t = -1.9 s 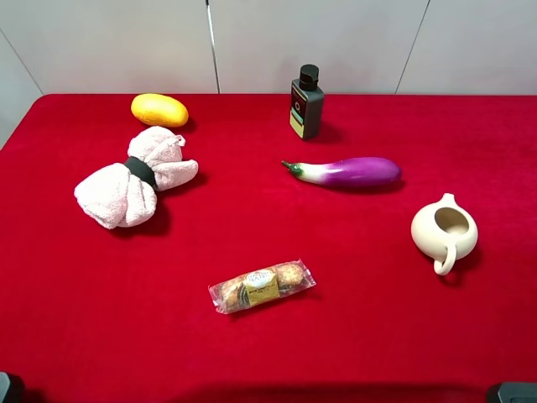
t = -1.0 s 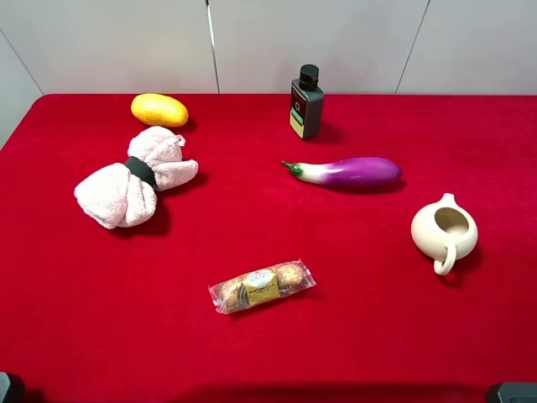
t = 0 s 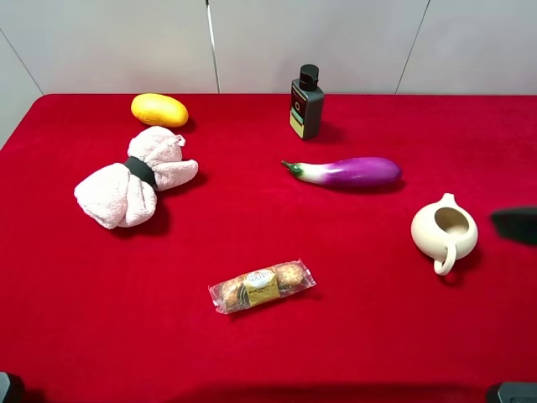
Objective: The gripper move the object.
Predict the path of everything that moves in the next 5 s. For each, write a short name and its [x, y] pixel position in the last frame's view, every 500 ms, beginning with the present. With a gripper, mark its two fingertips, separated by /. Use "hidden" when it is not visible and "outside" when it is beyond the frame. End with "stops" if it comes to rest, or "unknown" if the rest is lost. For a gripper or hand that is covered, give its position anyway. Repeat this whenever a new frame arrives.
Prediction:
black robot gripper: [492, 217]/[535, 126] [414, 265]/[435, 167] [342, 286]/[341, 191] [279, 298]/[264, 212] [262, 308]/[248, 238] [260, 315]/[249, 257] [260, 318]/[253, 264] [261, 311]/[256, 275] [262, 304]/[258, 285] stops

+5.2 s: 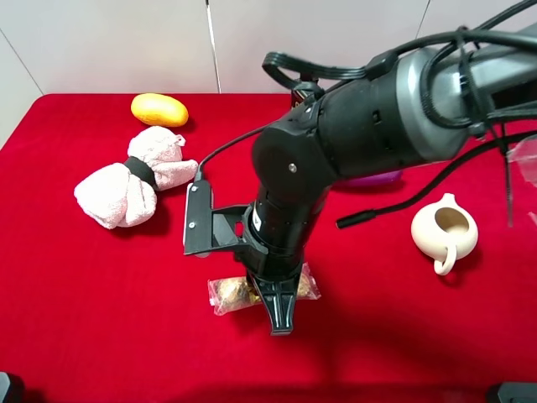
clear packet of gold-wrapped chocolates: [263, 290] [264, 278] [265, 267] [267, 217] [289, 167] [319, 132] [341, 105] [360, 85] [362, 95] [361, 103] [359, 108]
black robot gripper: [263, 299]/[260, 280] [262, 286]/[261, 267] [261, 274]/[266, 255] [263, 223]/[274, 207] [286, 170]/[300, 158] [316, 135]/[330, 125] [338, 108]/[351, 99] [356, 88]/[368, 81] [359, 98]/[369, 92] [358, 106]/[369, 101] [354, 109]/[372, 103]

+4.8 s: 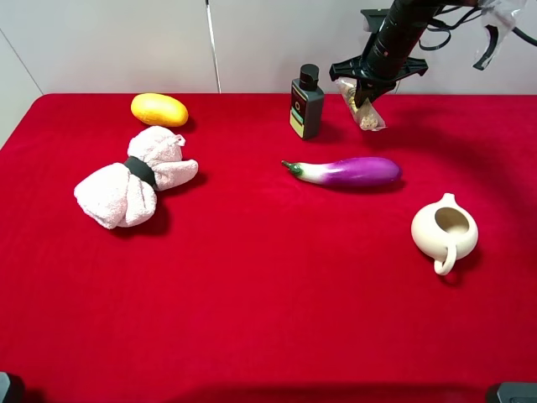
clear packet of gold-wrapped chocolates: [360, 104] [359, 113] [357, 121] stops
black robot gripper: [357, 107]/[368, 102] [348, 110]/[378, 104] [341, 115]/[387, 107] [352, 103]/[401, 96] [363, 75]/[418, 69] [381, 53]/[441, 48] [401, 57]/[471, 55] [434, 77]/[510, 69] [459, 92]/[535, 77] outside outside

